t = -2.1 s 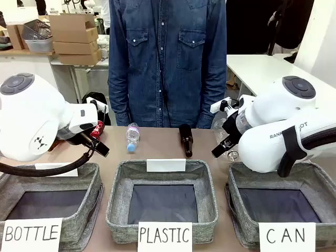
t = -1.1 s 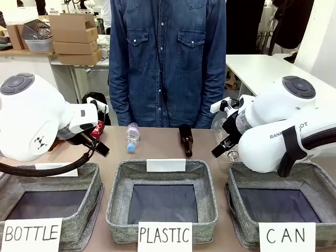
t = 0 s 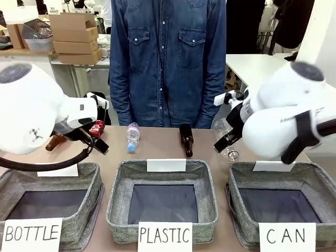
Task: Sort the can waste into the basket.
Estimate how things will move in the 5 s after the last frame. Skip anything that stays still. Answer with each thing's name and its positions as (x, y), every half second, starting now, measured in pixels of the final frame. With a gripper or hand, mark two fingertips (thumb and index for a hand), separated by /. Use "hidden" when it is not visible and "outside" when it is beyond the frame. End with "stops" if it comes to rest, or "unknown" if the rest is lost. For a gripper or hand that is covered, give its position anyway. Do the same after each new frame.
large clear plastic bottle: (226, 139) (226, 139) (226, 139) (226, 139) (226, 139) (226, 139) (225, 136) (205, 104) (169, 22) (157, 65) (150, 152)
hand on the right: outside outside outside outside outside (194, 106)/(192, 109) (212, 123)/(228, 132) (199, 91)/(213, 99) (187, 9)/(173, 14) (170, 49)/(167, 64) (148, 140)/(161, 163)
robot's left gripper: (104, 153)/(86, 142) (85, 132)/(63, 118) (86, 132)/(74, 123) (41, 100)/(49, 118) (17, 79)/(25, 104) (17, 82)/(27, 107) (59, 93)/(53, 110) (89, 112)/(72, 121) (89, 109)/(71, 117) (96, 122)/(77, 127) (104, 131)/(86, 135)
robot's right gripper: (234, 138)/(217, 148) (266, 101)/(243, 112) (261, 106)/(241, 109) (283, 98)/(282, 73) (302, 98)/(303, 69) stops

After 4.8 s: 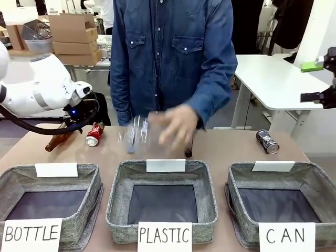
large clear plastic bottle: (145, 133) (156, 181) (162, 199) stops
red soda can: (95, 133) (94, 133) (93, 133) (85, 130) (56, 135) (35, 147) (29, 158) (110, 152) (231, 143) (292, 161) (303, 173)
small water bottle with blue cap: (132, 137) (132, 137) (132, 137) (132, 137) (132, 137) (132, 137) (132, 137) (132, 137) (132, 137) (133, 122) (149, 52)
hand on the left: outside outside outside outside outside outside outside outside (139, 125)/(129, 131) (139, 116)/(133, 120) (142, 41)/(153, 43)
hand on the right: (150, 117)/(161, 143) (145, 175)/(160, 193) (149, 180)/(162, 197) (172, 123)/(181, 137) (183, 125)/(189, 132) outside outside outside outside outside outside
robot's left gripper: (101, 127)/(82, 131) (100, 137)/(95, 137) (97, 136)/(96, 136) (95, 127)/(88, 129) (83, 115)/(77, 116) (37, 170)/(42, 161) (36, 172)/(41, 163) (106, 159)/(109, 149) (241, 153)/(241, 140) (304, 176)/(306, 164) (305, 186)/(312, 159)
robot's right gripper: (301, 98)/(302, 68) (301, 98)/(302, 68) (301, 98)/(302, 68) (301, 98)/(302, 68) (301, 97)/(302, 68) (301, 97)/(302, 67) (301, 97)/(302, 67) (311, 94)/(313, 63) outside outside outside

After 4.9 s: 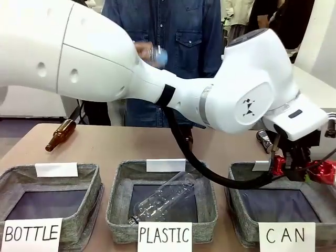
red soda can: (304, 169) (295, 189) (286, 209) (285, 213) stops
small water bottle with blue cap: (148, 56) (152, 37) (156, 18) (153, 18) (154, 18) (142, 104) (130, 194) (132, 201) stops
hand on the left: (142, 44)/(153, 46) (143, 29)/(154, 31) (145, 13)/(155, 16) (144, 10)/(152, 15) (143, 13)/(152, 16) (143, 94)/(144, 102) (146, 176)/(137, 190) (142, 123)/(141, 132) outside outside outside
robot's left gripper: (307, 185)/(312, 163) (307, 185)/(313, 160) (284, 193)/(289, 170) (230, 158)/(222, 135) (83, 134)/(79, 123) (28, 116)/(30, 131) (22, 118)/(25, 136) (26, 114)/(27, 132) stops
robot's right gripper: outside outside outside outside (299, 110)/(295, 81) (266, 111)/(266, 79) (268, 110)/(268, 78) (268, 110)/(267, 78) (268, 110)/(267, 78) (269, 128)/(250, 114) (326, 126)/(294, 125)

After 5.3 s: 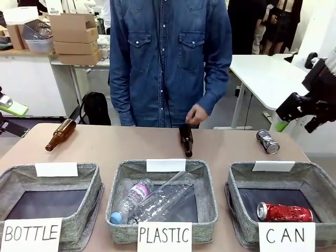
dark brown glass bottle: (186, 140) (185, 138) (177, 97) (165, 36) (165, 32) (147, 49) (109, 96) (72, 143) (40, 191) (32, 201) (32, 202)
black Pepsi can: (268, 142) (268, 142) (268, 142) (268, 142) (268, 142) (267, 142) (267, 142) (267, 138) (273, 118) (285, 126) (292, 134)
hand on the left: outside outside outside outside (150, 84)/(150, 93) (144, 46)/(145, 61) (112, 93)/(102, 108) (81, 141)/(60, 155) (53, 187)/(23, 203) (112, 125)/(105, 135) outside
hand on the right: (187, 119)/(188, 122) (182, 123)/(194, 132) (175, 91)/(180, 101) (174, 32)/(164, 44) (174, 29)/(163, 40) (176, 47)/(169, 56) (185, 92)/(185, 97) (193, 128)/(197, 130) (192, 128)/(197, 129) outside outside
robot's right gripper: (307, 130)/(278, 128) (305, 136)/(277, 134) (291, 141)/(268, 139) (282, 152)/(260, 148) (279, 150)/(258, 146) (274, 151)/(258, 147) (268, 152)/(261, 151) (267, 152)/(260, 150) (269, 130)/(263, 128) (287, 143)/(287, 143) (295, 151)/(300, 154)

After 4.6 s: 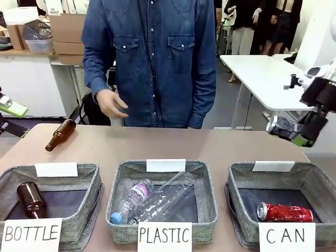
black Pepsi can: (288, 130) (293, 135) (288, 156) (285, 186) (293, 201) stops
amber glass bottle: (61, 134) (61, 134) (61, 134) (61, 134) (61, 134) (89, 122) (138, 82) (156, 33) (107, 115) (71, 170) (61, 198)
hand on the left: (128, 107)/(128, 116) outside outside outside (110, 126)/(102, 130) (96, 118)/(88, 125) (138, 75)/(145, 88) (149, 31)/(156, 36) (113, 102)/(98, 123) (82, 163)/(62, 177) (73, 202)/(52, 208)
robot's right gripper: (291, 146)/(292, 148) (295, 151)/(300, 155) (293, 146)/(307, 154) (293, 145)/(308, 153) (293, 143)/(307, 148) (277, 109)/(274, 86) (235, 86)/(234, 53) stops

